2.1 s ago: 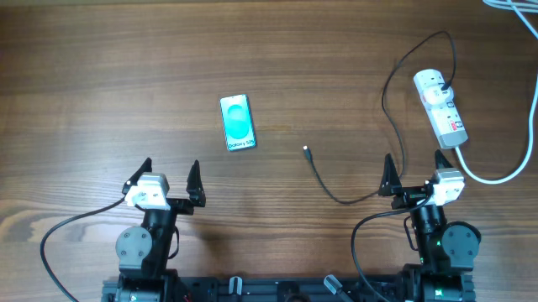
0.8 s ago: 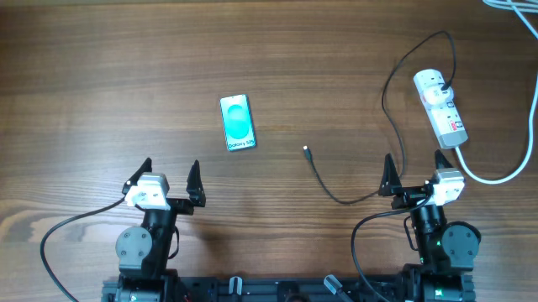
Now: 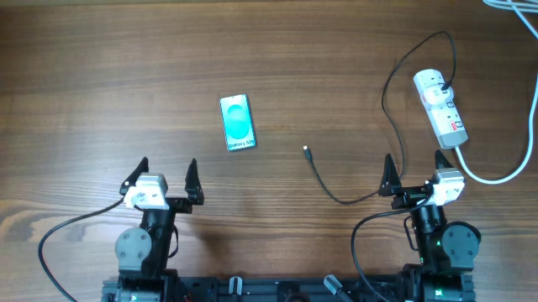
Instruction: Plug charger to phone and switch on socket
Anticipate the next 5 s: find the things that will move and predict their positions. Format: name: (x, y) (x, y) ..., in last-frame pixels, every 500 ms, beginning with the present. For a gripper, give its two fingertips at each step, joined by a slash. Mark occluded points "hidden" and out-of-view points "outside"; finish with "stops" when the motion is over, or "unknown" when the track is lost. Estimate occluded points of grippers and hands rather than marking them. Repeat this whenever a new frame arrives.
blue Galaxy S25 phone: (238, 122) (238, 122) (238, 122) (238, 122) (238, 122) (238, 123) (238, 124) (238, 125) (248, 125) (261, 128) (268, 136)
robot's left gripper: (148, 159)/(193, 160) (138, 138)/(188, 135) (159, 67)/(204, 52) (202, 86)/(242, 75) (219, 97)/(257, 89) (217, 124)/(253, 117) (224, 123)/(247, 118) (224, 126)/(255, 121) (232, 125)/(254, 120) (256, 130)/(275, 123) (265, 139)/(284, 134)
robot's right gripper: (388, 155)/(434, 151) (388, 155)/(434, 151) (388, 155)/(433, 151) (388, 155)/(433, 151) (388, 155)/(433, 151) (388, 155)/(433, 151) (388, 155)/(433, 151) (387, 156)/(432, 151) (368, 143)/(401, 143) (274, 151)/(293, 145) (256, 150)/(272, 146)

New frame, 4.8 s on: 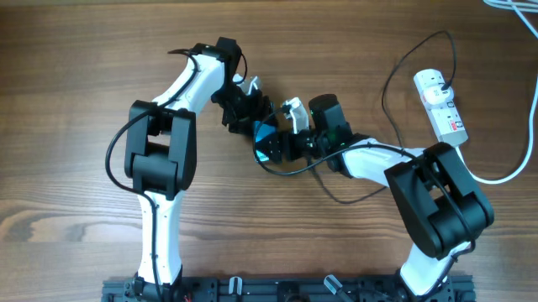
blue Galaxy S25 phone: (266, 133) (271, 139) (272, 135) (267, 131) (259, 116) (255, 100) (253, 92) (251, 86) (250, 89) (250, 121) (249, 134)
robot's left gripper: (258, 133)/(277, 126) (264, 139)/(284, 135) (258, 139)/(287, 134) (258, 137)/(288, 131) (260, 126)/(283, 117) (265, 92)/(270, 85) (266, 91)/(268, 86) (258, 85)/(259, 79) (257, 82)/(257, 81) (242, 125)/(243, 125) (248, 130)/(249, 130)
robot's right gripper: (256, 146)/(275, 139) (262, 150)/(275, 151) (274, 148)/(280, 150) (271, 139)/(273, 139) (268, 127)/(268, 127) (263, 113)/(263, 113) (263, 107)/(263, 107) (261, 100)/(261, 101) (261, 98)/(262, 100) (283, 120)/(295, 128) (287, 124)/(300, 130)

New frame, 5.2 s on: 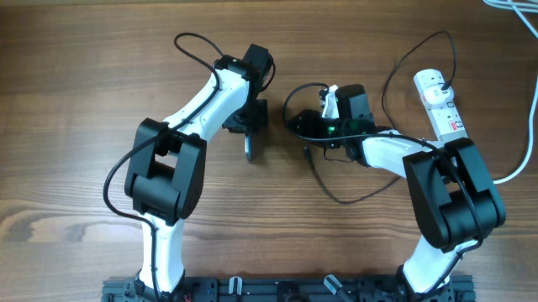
blue Galaxy S25 phone: (249, 133) (249, 132) (251, 132) (238, 115) (213, 89) (217, 124) (222, 123) stops
robot's left gripper: (246, 131)/(252, 131) (246, 130)/(253, 130) (248, 130)/(254, 129) (245, 122)/(246, 122) (222, 85)/(223, 84) (223, 118)/(223, 118) (230, 119)/(230, 119) stops
robot's right gripper: (287, 124)/(300, 130) (287, 124)/(300, 130) (287, 124)/(300, 130) (283, 124)/(302, 130) (306, 138)/(343, 133) (303, 166)/(321, 158) (317, 152)/(329, 147) (319, 155)/(322, 154) (327, 158)/(328, 158) (336, 168)/(338, 167) (329, 173)/(340, 171)

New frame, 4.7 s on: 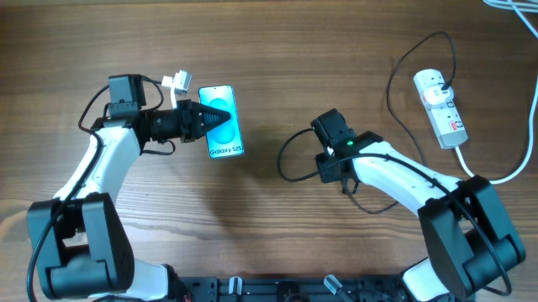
blue Galaxy S25 phone: (221, 122) (221, 122) (221, 122) (219, 109) (229, 83) (247, 74) (257, 79) stops
black charger cable plug: hidden hidden hidden (299, 143) (283, 144) (271, 142) (270, 138) (270, 135) stops
robot's left gripper: (229, 117)/(229, 116) (229, 117)/(229, 116) (229, 117)/(229, 116) (228, 112)/(228, 112) (222, 61)/(222, 61) (260, 67)/(260, 67) (270, 75)/(270, 75) (270, 75)/(270, 75) (270, 73)/(270, 73) (270, 77)/(270, 77) (269, 78)/(269, 78)
robot's right gripper: (328, 169)/(343, 165) (334, 172)/(345, 170) (331, 168)/(339, 166) (323, 167)/(324, 167) (277, 156)/(277, 156) (273, 152)/(273, 152) (273, 150)/(273, 150) (272, 147)/(272, 147) (271, 144)/(271, 144) stops

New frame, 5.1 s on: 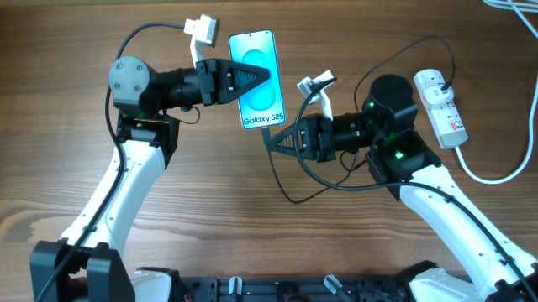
blue Galaxy S25 phone: (256, 80) (253, 73) (262, 94) (262, 87) (266, 88) (264, 86) (262, 86) (262, 89) (266, 97) stops
black charger cable plug: (266, 135) (265, 129) (264, 151) (269, 142) (272, 143) (270, 141) (268, 142) (267, 144) (267, 153) stops
robot's left gripper: (268, 76)/(268, 76) (265, 70)/(265, 69) (273, 91)/(273, 91) (272, 82)/(272, 82) (275, 82)/(275, 82) (275, 82)/(275, 82) (273, 85)/(273, 85) (273, 85)/(273, 85) (278, 106)/(278, 106) (279, 96)/(279, 96) (278, 94)/(279, 94)
robot's right gripper: (268, 143)/(268, 143) (266, 135)/(266, 135) (269, 134)/(270, 125) (272, 154)/(272, 149) (271, 149)/(272, 146) (270, 144)/(270, 144) (267, 146)/(267, 146) (266, 142)/(266, 142) (269, 131)/(274, 125) (270, 131)/(272, 127) (271, 131)/(271, 131)

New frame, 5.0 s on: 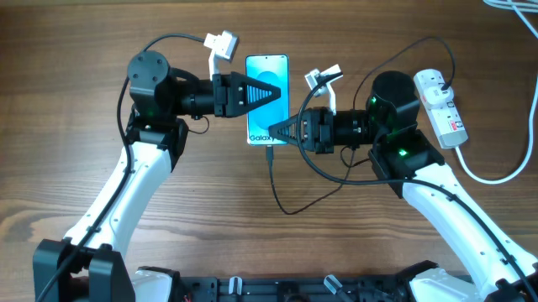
blue Galaxy S25 phone: (267, 100) (277, 107) (280, 126) (260, 115) (254, 108) (255, 107) (250, 90) (242, 79) (253, 100) (266, 126) (272, 143)
black charger cable plug: (270, 154) (276, 155) (279, 164) (265, 157) (261, 155) (263, 156) (264, 139) (265, 136) (287, 138) (312, 140) (328, 145)
robot's left gripper: (278, 94)/(279, 94) (240, 84)/(242, 75) (202, 135)/(228, 113) (213, 130)/(239, 112) (250, 109)/(255, 108) (261, 108)/(261, 108) (253, 86)/(254, 86) (250, 81)/(250, 80) (241, 86)/(241, 85) (275, 132)/(276, 131) (280, 172)/(281, 170)
robot's right gripper: (271, 131)/(271, 131) (278, 134)/(278, 134) (280, 149)/(281, 149) (267, 140)/(267, 141) (260, 136)/(260, 136) (261, 137)/(261, 137) (263, 138)/(261, 140) (262, 140)/(262, 140) (275, 146)/(275, 146) (315, 140)/(316, 140) (348, 151)/(349, 151)

